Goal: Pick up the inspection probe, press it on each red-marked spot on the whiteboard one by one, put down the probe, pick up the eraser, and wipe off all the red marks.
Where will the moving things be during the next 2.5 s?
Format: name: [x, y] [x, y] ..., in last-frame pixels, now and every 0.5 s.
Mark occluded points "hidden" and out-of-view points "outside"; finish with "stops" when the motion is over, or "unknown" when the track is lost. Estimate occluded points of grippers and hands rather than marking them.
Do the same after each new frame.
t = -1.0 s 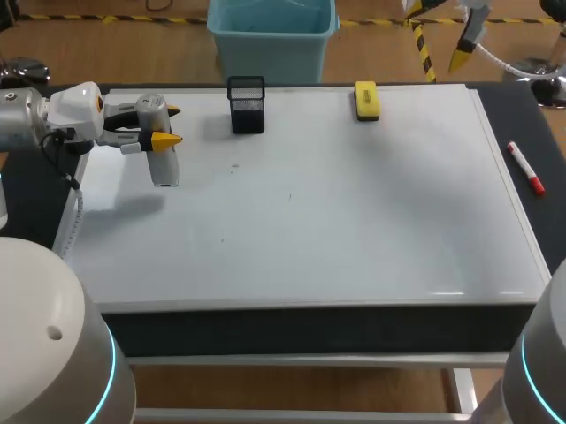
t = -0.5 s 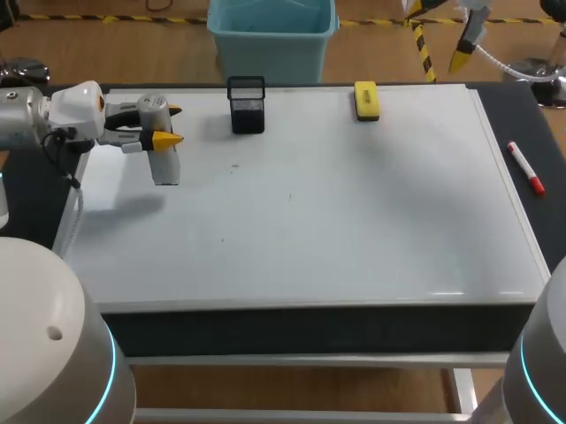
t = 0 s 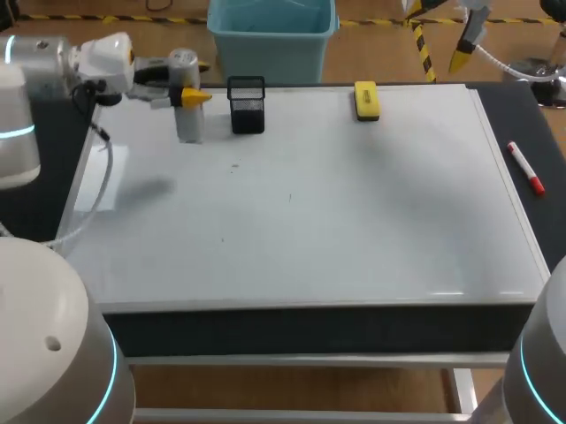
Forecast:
gray cylindrical inspection probe: [187, 96] [214, 62] [235, 43] [243, 50] [246, 64] [247, 71]
robot's left gripper: [202, 79] [230, 37] [253, 22] [258, 28] [260, 41] [259, 56]

